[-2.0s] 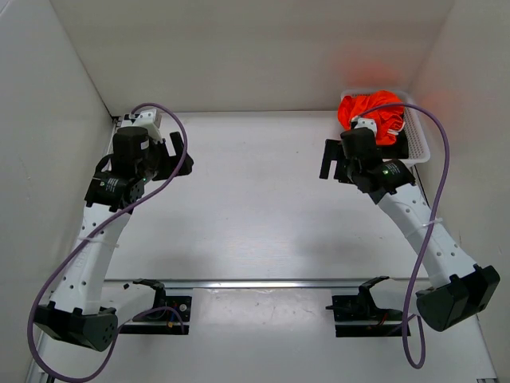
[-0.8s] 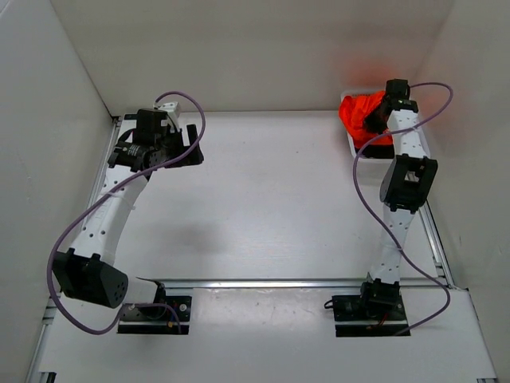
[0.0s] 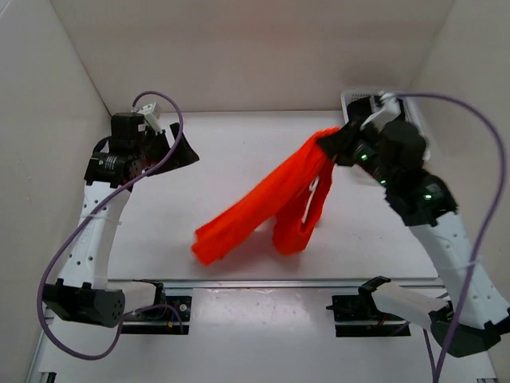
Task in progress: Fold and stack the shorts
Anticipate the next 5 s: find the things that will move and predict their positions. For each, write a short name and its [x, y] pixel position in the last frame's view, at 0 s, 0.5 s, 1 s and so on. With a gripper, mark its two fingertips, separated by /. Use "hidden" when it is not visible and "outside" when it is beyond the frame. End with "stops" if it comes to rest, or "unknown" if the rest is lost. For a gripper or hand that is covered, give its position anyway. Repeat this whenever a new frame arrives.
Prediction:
orange shorts: [275, 203] [271, 243] [286, 222] [285, 220] [274, 216] [265, 214] stops
robot's left gripper: [173, 164]/[197, 157] [198, 211]/[219, 204] [205, 265]/[229, 256] [226, 240]/[226, 240] [188, 171]/[210, 160] [187, 219]/[207, 209] [205, 211]/[205, 211] [201, 200]/[201, 200] [207, 196]/[214, 194] [201, 185]/[207, 183] [208, 204]/[221, 199]
robot's right gripper: [318, 139]/[319, 139] [316, 181]/[317, 181] [323, 169]/[324, 169] [324, 172]/[325, 173] [323, 218]/[324, 218] [324, 225]/[325, 225] [323, 224]/[324, 224] [325, 220]/[326, 220] stops

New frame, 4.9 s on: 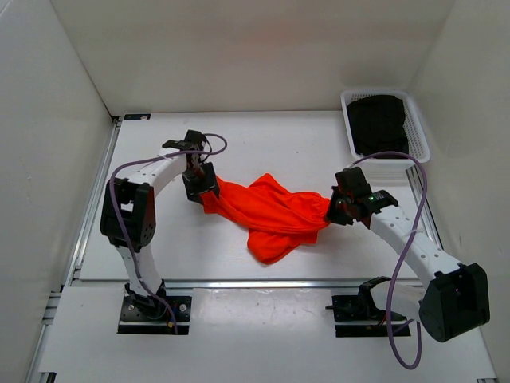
orange shorts: [265, 215] [265, 215] [270, 210] [253, 175] [251, 182] [253, 186] [261, 196] stops
robot's left gripper: [204, 203]/[218, 198] [219, 202]/[219, 202] [201, 170]/[201, 170] [154, 126]/[154, 126] [100, 128]/[100, 128] [160, 103]/[168, 98] [164, 157]/[186, 145] [187, 208]/[205, 201] [215, 220]/[240, 216] [230, 234]/[249, 233] [233, 253]/[233, 253]
robot's right gripper: [326, 218]/[327, 218] [328, 218]/[329, 219] [332, 202]/[333, 202] [339, 165]/[340, 165] [365, 151]/[367, 151] [310, 137]/[321, 139] [301, 150]/[326, 155] [329, 209]/[335, 211] [337, 211]/[338, 211] [320, 214]/[337, 220] [319, 214]/[335, 221]

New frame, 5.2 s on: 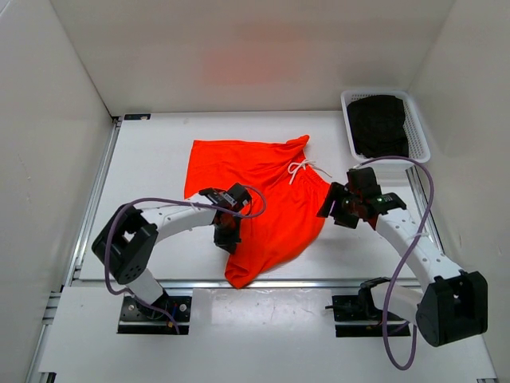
orange shorts: [261, 197] [256, 198] [248, 194] [246, 187] [247, 188] [247, 188] [248, 186] [247, 185] [246, 191] [247, 191] [252, 192]
robot's left gripper: [234, 252]/[234, 252] [202, 220]/[202, 220] [186, 206]/[186, 206] [173, 182]/[192, 173] [181, 228]/[184, 226] [189, 239]/[196, 234] [191, 220]/[191, 220] [178, 218]/[189, 212] [184, 243]/[192, 237] [186, 247]/[200, 238] [195, 239]/[195, 239]
robot's right gripper: [318, 214]/[334, 221] [316, 213]/[332, 221] [314, 201]/[321, 205] [314, 206]/[314, 206] [313, 211]/[313, 211] [314, 213]/[314, 213] [315, 213]/[315, 213] [316, 211]/[316, 211] [316, 213]/[316, 213] [316, 213]/[316, 213] [318, 225]/[323, 227]

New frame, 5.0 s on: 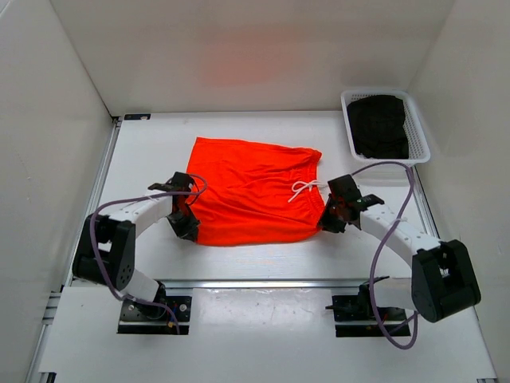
orange shorts: [252, 192] [253, 192] [252, 191] [256, 198] [255, 191] [258, 183] [258, 182] [258, 181] [254, 189] [254, 208] [253, 215]
robot's left gripper: [195, 239]/[195, 239] [192, 235]/[192, 235] [189, 232]/[189, 232] [184, 222]/[184, 222] [191, 164]/[191, 164] [194, 148]/[210, 137] [180, 193]/[201, 182] [194, 196]/[194, 196] [180, 200]/[180, 200] [172, 219]/[186, 209] [167, 196]/[181, 187]
robot's right gripper: [318, 225]/[323, 227] [318, 231]/[332, 239] [319, 225]/[319, 225] [332, 242]/[332, 242] [335, 198]/[335, 198] [318, 152]/[338, 162] [321, 189]/[341, 204] [313, 198]/[322, 206] [323, 209]/[326, 211] [330, 222]/[344, 229] [330, 207]/[330, 207]

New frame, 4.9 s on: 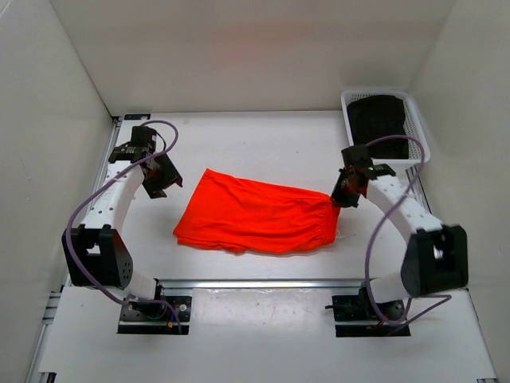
orange shorts: [253, 215] [252, 213] [252, 213] [252, 213] [259, 211] [267, 206] [256, 209] [241, 214] stops
robot's left gripper: [166, 195]/[181, 185] [168, 198]/[183, 190] [169, 199]/[184, 192] [169, 201]/[184, 194] [168, 206]/[180, 199] [179, 209]/[179, 209] [200, 217]/[200, 217] [204, 217]/[204, 217] [179, 213]/[188, 206] [203, 185]/[217, 181] [220, 184]/[222, 184]
robot's right gripper: [334, 204]/[334, 204] [326, 202]/[328, 203] [327, 204]/[349, 219] [318, 220]/[329, 240] [329, 220]/[329, 220] [340, 184]/[342, 186] [286, 172]/[289, 172] [232, 190]/[235, 189] [206, 214]/[229, 200] [267, 206]/[283, 205] [284, 208]/[301, 209]

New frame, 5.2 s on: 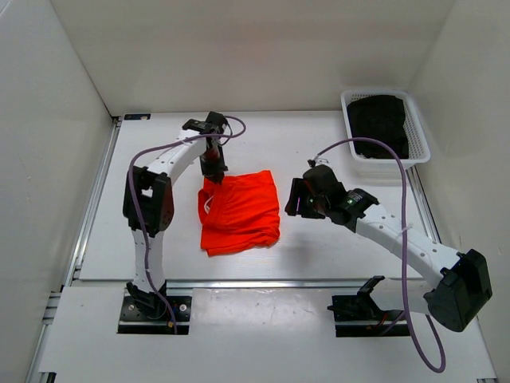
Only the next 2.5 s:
orange shorts: [240, 213] [232, 214] [232, 214] [238, 204] [253, 190] [253, 190]
robot's left gripper: [218, 183]/[218, 183] [186, 197]/[203, 193] [200, 199]/[200, 199] [207, 192]/[207, 192] [194, 162]/[217, 157] [160, 169]/[187, 160]
robot's right gripper: [286, 208]/[303, 210] [258, 209]/[272, 207] [260, 227]/[260, 227] [260, 215]/[260, 215] [272, 178]/[299, 181] [327, 186]/[356, 195]

